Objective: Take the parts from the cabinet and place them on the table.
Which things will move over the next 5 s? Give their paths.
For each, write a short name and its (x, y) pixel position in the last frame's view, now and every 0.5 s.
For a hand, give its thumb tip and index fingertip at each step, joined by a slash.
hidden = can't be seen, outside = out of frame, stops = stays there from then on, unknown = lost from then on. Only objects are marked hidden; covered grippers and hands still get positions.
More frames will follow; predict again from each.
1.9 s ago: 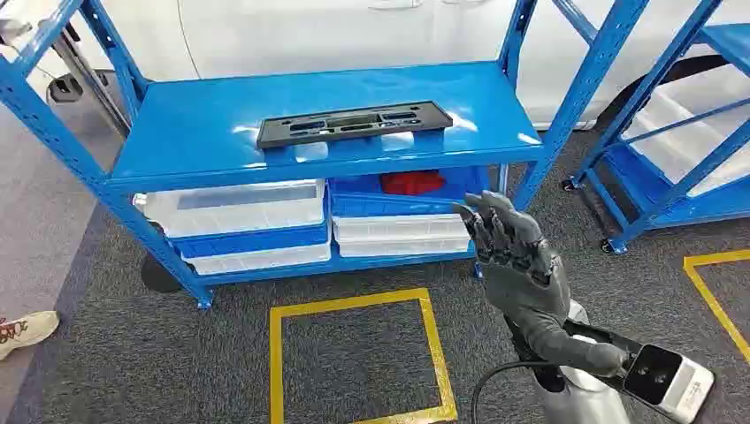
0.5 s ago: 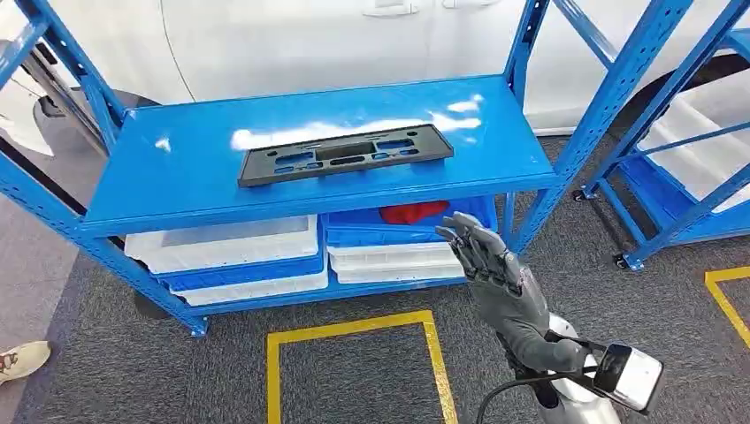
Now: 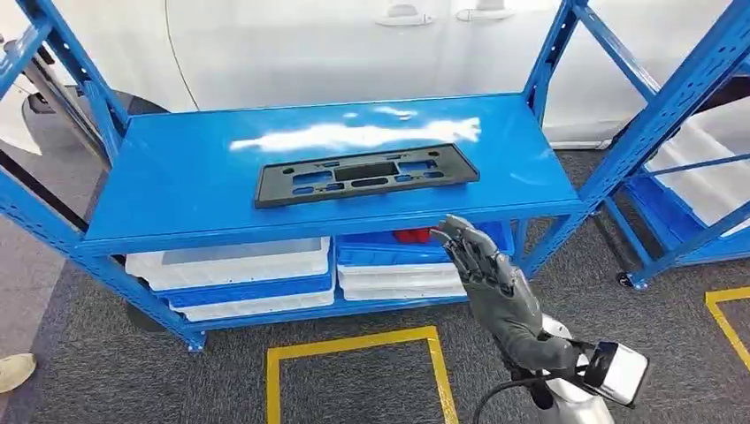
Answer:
black license plate holder: (366, 175) (354, 204) (366, 227) (363, 239) (365, 241) (362, 242) (360, 242) (367, 240) (374, 239) (373, 220) (372, 202)
right five-fingered robot hand: (567, 354)/(448, 217) (506, 344)/(416, 217) (390, 327)/(367, 212) (343, 316)/(338, 226) (345, 308)/(330, 237) (334, 297)/(302, 241) (330, 287)/(291, 236) (336, 277)/(301, 227) (342, 267)/(311, 217) (378, 246)/(356, 209) (413, 226)/(402, 202)

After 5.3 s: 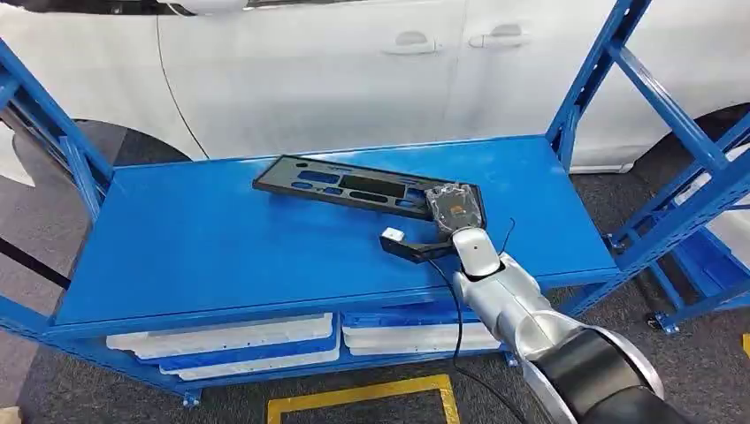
black license plate holder: (371, 191) (362, 189) (467, 164) (571, 140) (571, 182) (539, 231) (532, 276) (538, 305) (544, 324) (551, 342) (558, 335)
right five-fingered robot hand: (435, 213)/(429, 198) (429, 211)/(423, 194) (436, 200)/(432, 187) (444, 190)/(441, 180) (415, 256)/(410, 251) (381, 311)/(372, 314) (367, 331)/(357, 337) (374, 353)/(363, 360) (390, 364)/(379, 372) (407, 370)/(397, 379) (415, 362)/(406, 372)

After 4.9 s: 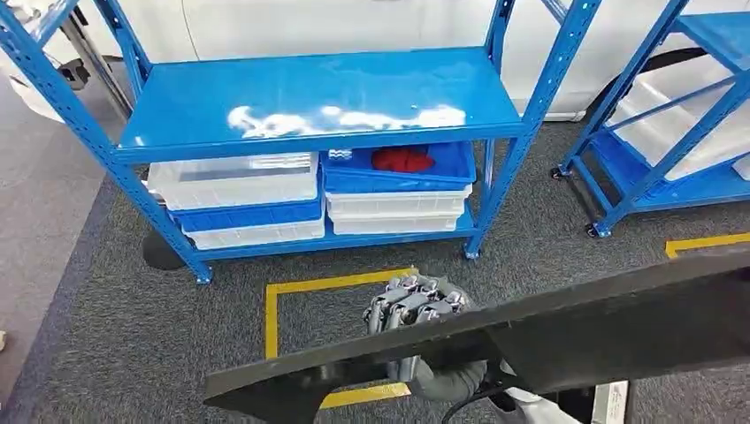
black license plate holder: (557, 336) (562, 330) (557, 307) (542, 346) (516, 340) (506, 299) (516, 288) (517, 288) (523, 282) (527, 278) (527, 278)
right five-fingered robot hand: (414, 363)/(404, 374) (422, 357)/(414, 368) (424, 338)/(416, 348) (406, 355)/(397, 363) (371, 345)/(363, 353) (364, 321)/(354, 327) (375, 316)/(364, 320) (373, 328)/(362, 333) (373, 321)/(362, 326) (373, 318)/(362, 322) (376, 326)/(364, 330)

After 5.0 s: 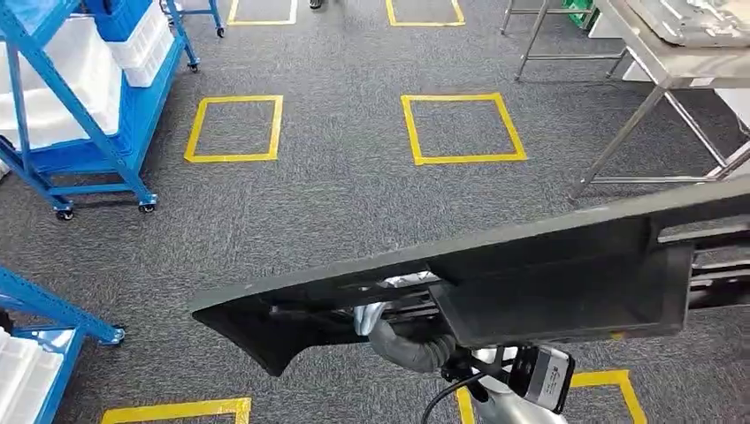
black license plate holder: (527, 278) (528, 256) (533, 256) (535, 269) (539, 262) (540, 265) (541, 262) (546, 261) stops
right five-fingered robot hand: (376, 326)/(364, 330) (378, 316)/(366, 320) (379, 313)/(368, 315) (376, 313)/(366, 314) (383, 308)/(372, 309) (382, 309)/(370, 310) (384, 306)/(374, 307) (390, 306)/(379, 306) (395, 306)/(385, 306) stops

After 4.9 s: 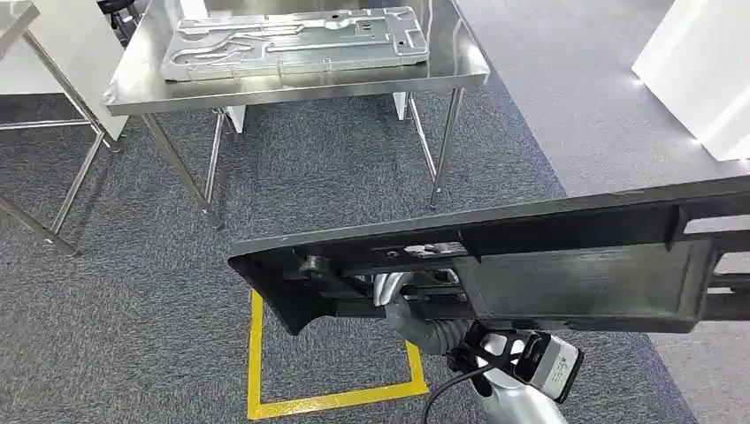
black license plate holder: (551, 264) (551, 267) (557, 267) (560, 260) (560, 260) (562, 260) (568, 270) (566, 280) (570, 276) (593, 300) (618, 281)
right five-fingered robot hand: (394, 301)/(383, 301) (394, 303)/(383, 303) (398, 303)/(388, 302) (400, 295)/(389, 294) (400, 292)/(389, 290) (404, 294)/(394, 293) (411, 295)/(400, 294) (409, 294)/(398, 294) (409, 290)/(399, 289) (422, 300)/(413, 298) (461, 277)/(453, 273)

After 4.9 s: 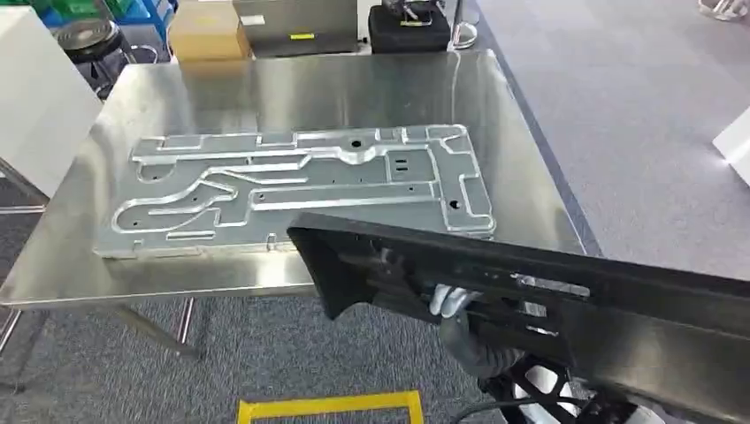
black license plate holder: (615, 330) (627, 82) (545, 47) (388, 117) (342, 180) (328, 201) (327, 200) (334, 200) (336, 203) (331, 190) (326, 166)
right five-fingered robot hand: (454, 315)/(445, 313) (490, 124)/(485, 112) (509, 108)/(513, 94) (447, 150)/(445, 136) (389, 186)/(378, 170) (383, 211)/(375, 189) (386, 193)/(391, 141) (462, 203)/(496, 128) (701, 320)/(748, 329) (688, 375)/(748, 381) outside

